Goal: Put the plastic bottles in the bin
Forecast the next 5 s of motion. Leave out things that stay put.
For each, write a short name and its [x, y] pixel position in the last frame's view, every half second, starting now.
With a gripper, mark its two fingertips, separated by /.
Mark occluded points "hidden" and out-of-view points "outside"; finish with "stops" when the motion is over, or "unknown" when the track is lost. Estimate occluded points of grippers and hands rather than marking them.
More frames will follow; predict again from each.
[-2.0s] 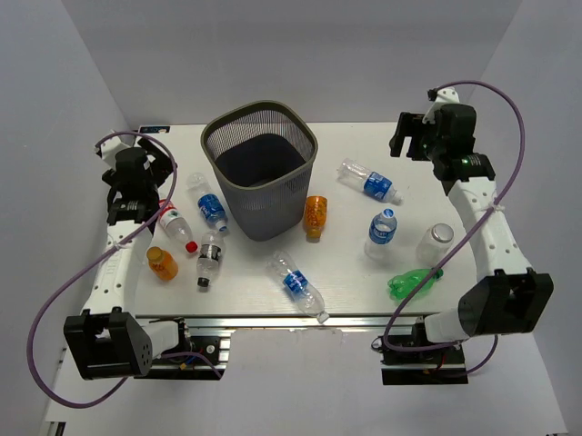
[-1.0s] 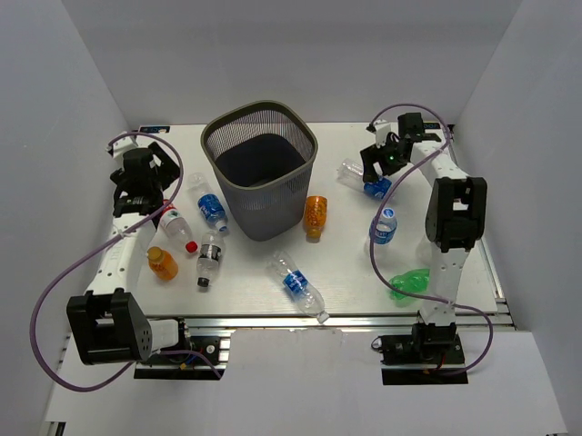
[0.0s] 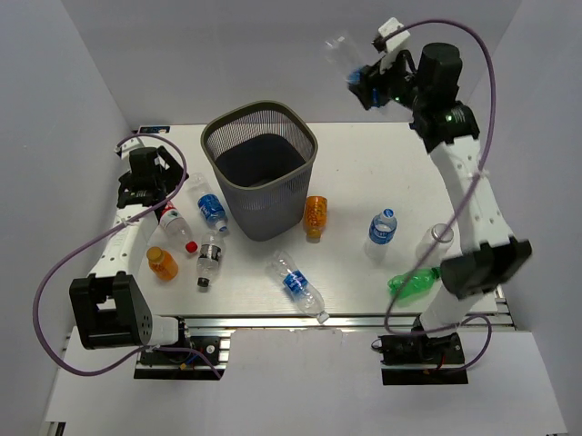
clear bottle with blue label: [358, 74] [275, 97] [255, 191] [255, 194] [255, 194] [255, 194] [255, 194] [255, 195] stops
clear bottle with blue label: [207, 203] [207, 203] [207, 203] [207, 202] [205, 200] [178, 154] [186, 90] [256, 136] [265, 177] [268, 193] [268, 193]
water bottle with blue cap: [381, 233] [381, 233] [381, 233] [381, 233] [381, 233] [381, 233] [381, 233] [381, 233] [381, 233] [381, 233] [362, 219]
robot's left gripper: [155, 190]/[179, 172] [159, 197]/[182, 179] [164, 199]/[186, 181] [180, 195]/[202, 179] [198, 197]/[210, 189] [165, 159]/[180, 149] [178, 66]/[197, 63] [246, 112]/[272, 121] [229, 90]/[259, 93] [166, 146]/[191, 132] [155, 157]/[179, 139]
robot's right gripper: [349, 86]/[366, 72] [265, 113]/[270, 97] [253, 135]/[266, 112] [359, 103]/[387, 94] [402, 151]/[427, 158] [404, 158]/[430, 164] [394, 164]/[420, 161] [371, 182]/[394, 173] [362, 196]/[389, 187] [370, 209]/[396, 203] [381, 191]/[391, 189]

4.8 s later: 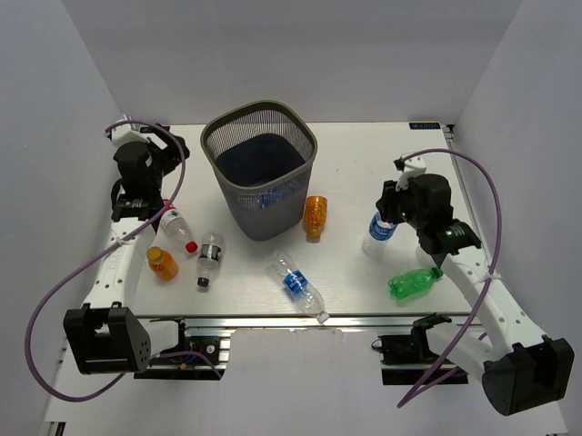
water bottle with blue cap: [381, 231] [330, 200] [280, 170] [250, 182] [250, 183] stops
clear bottle with red label: [176, 224] [176, 224] [176, 224] [176, 224] [176, 224] [178, 220] [167, 170] [204, 111] [258, 127] [262, 160] [253, 164]
robot's left gripper: [156, 155]/[180, 139] [155, 168]/[177, 148] [157, 184]/[177, 162] [152, 199]/[171, 176] [157, 216]/[174, 194] [168, 226]/[183, 209] [161, 182]/[171, 170] [177, 73]/[194, 72] [238, 96]/[265, 102] [162, 109]/[188, 95] [148, 181]/[170, 160]
robot's right gripper: [378, 203]/[387, 201] [373, 108]/[384, 102] [275, 128]/[285, 107] [295, 108]/[320, 88] [376, 133]/[402, 133] [376, 179]/[401, 183] [380, 183]/[405, 187] [377, 180]/[401, 183] [353, 192]/[376, 193] [316, 204]/[338, 204] [307, 212]/[323, 214]

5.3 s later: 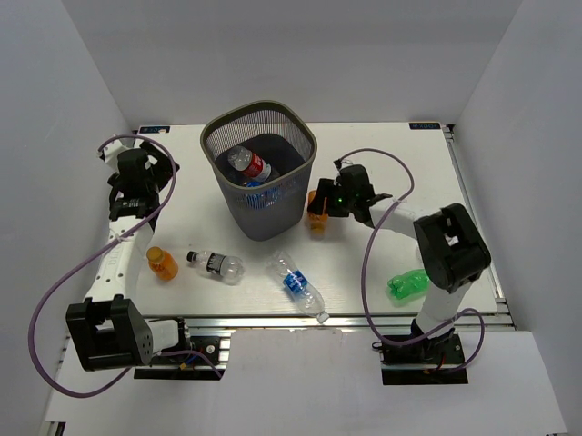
patterned orange bottle: [317, 213] [340, 130] [279, 173] [271, 175] stops
clear bottle with black label: [217, 265] [217, 265] [217, 265] [217, 265] [219, 265] [215, 252] [189, 198] [196, 140] [265, 145] [273, 152] [273, 152]
robot's left gripper: [147, 182]/[168, 160] [146, 185]/[167, 163] [147, 204]/[162, 177] [168, 243]/[186, 218] [205, 269]/[226, 248] [213, 272]/[228, 257] [176, 204]/[190, 187] [173, 104]/[192, 88] [231, 119]/[257, 108] [162, 153]/[192, 133] [131, 244]/[155, 222]
robot's right gripper: [310, 208]/[326, 209] [329, 128]/[349, 125] [267, 136]/[291, 122] [348, 104]/[371, 98] [372, 129]/[396, 129] [378, 148]/[400, 152] [388, 161]/[411, 166] [398, 162]/[420, 167] [395, 164]/[417, 170] [398, 165]/[421, 170] [399, 166]/[422, 172]

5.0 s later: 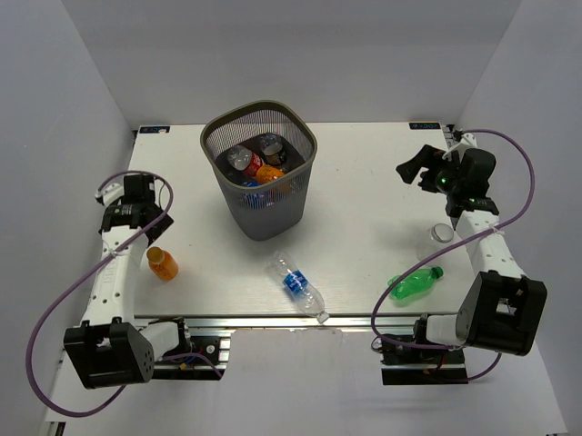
orange juice bottle: [162, 263] [162, 263] [162, 262] [162, 218] [197, 140] [250, 139] [244, 179] [243, 188] stops
clear jar with silver lid: [435, 244] [435, 244] [435, 244] [435, 244] [435, 244] [435, 244] [435, 244] [435, 244] [425, 237] [345, 173] [287, 137]
robot's left gripper: [134, 252]/[158, 230] [145, 272]/[168, 251] [148, 268]/[162, 255] [150, 225]/[165, 210] [182, 125]/[195, 116] [240, 129]/[264, 121] [194, 88]/[218, 75] [162, 179]/[180, 159] [159, 184]/[178, 164] stops
robot's right gripper: [399, 167]/[421, 173] [397, 170]/[419, 176] [395, 174]/[417, 181] [394, 175]/[416, 181] [395, 172]/[417, 177] [426, 179]/[452, 191] [435, 208]/[461, 222] [430, 221]/[457, 235] [428, 231]/[450, 244] [374, 153]/[399, 153] [254, 142]/[276, 123]

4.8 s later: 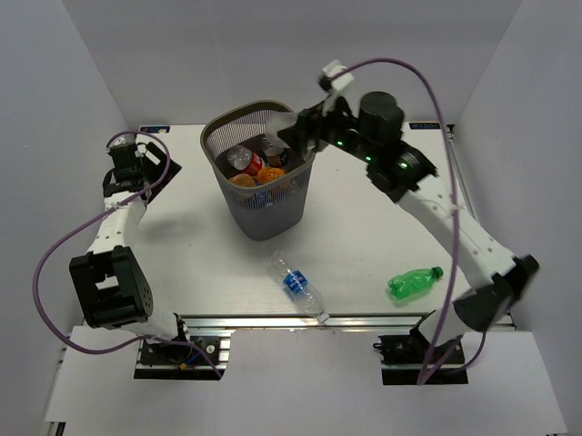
clear jar with silver lid: [289, 130] [281, 154] stops
green bottle: [415, 282] [415, 282] [415, 282] [415, 282] [416, 283] [398, 219] [308, 111] [265, 144] [262, 173] [261, 182] [261, 182]
robot's left gripper: [160, 187]/[179, 167] [159, 189]/[178, 169] [153, 193]/[173, 172] [152, 189]/[172, 169] [152, 182]/[172, 162] [158, 181]/[176, 161] [163, 182]/[180, 161] [161, 183]/[179, 162] [155, 178]/[172, 156] [155, 177]/[173, 156] [162, 178]/[182, 160]
robot's right gripper: [278, 131]/[300, 114] [266, 149]/[290, 128] [379, 195]/[409, 201] [408, 252]/[434, 272] [407, 273]/[429, 294] [393, 215]/[411, 223] [299, 112]/[318, 101] [256, 129]/[280, 113] [315, 129]/[343, 116] [304, 239]/[325, 223] [288, 294]/[303, 276]

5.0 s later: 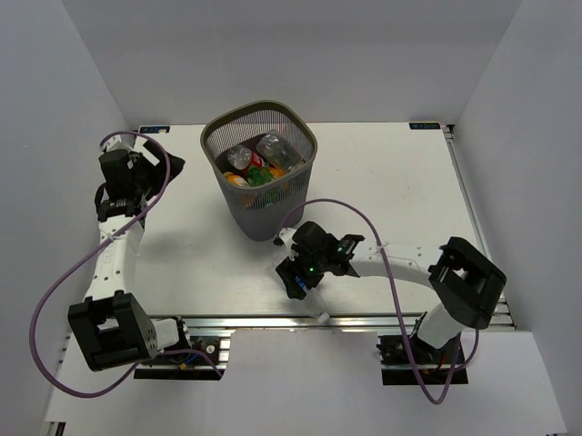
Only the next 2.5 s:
large clear bottle with blue label: [297, 286] [312, 258] [361, 174] [283, 90] [254, 144] [258, 161]
robot's left gripper: [162, 178]/[182, 161] [156, 181]/[177, 162] [153, 182]/[174, 163] stops
robot's right gripper: [289, 295]/[302, 278] [305, 265]/[320, 255] [364, 168]/[384, 166] [252, 123]/[261, 95] [250, 151]/[255, 117] [268, 107]/[289, 76]

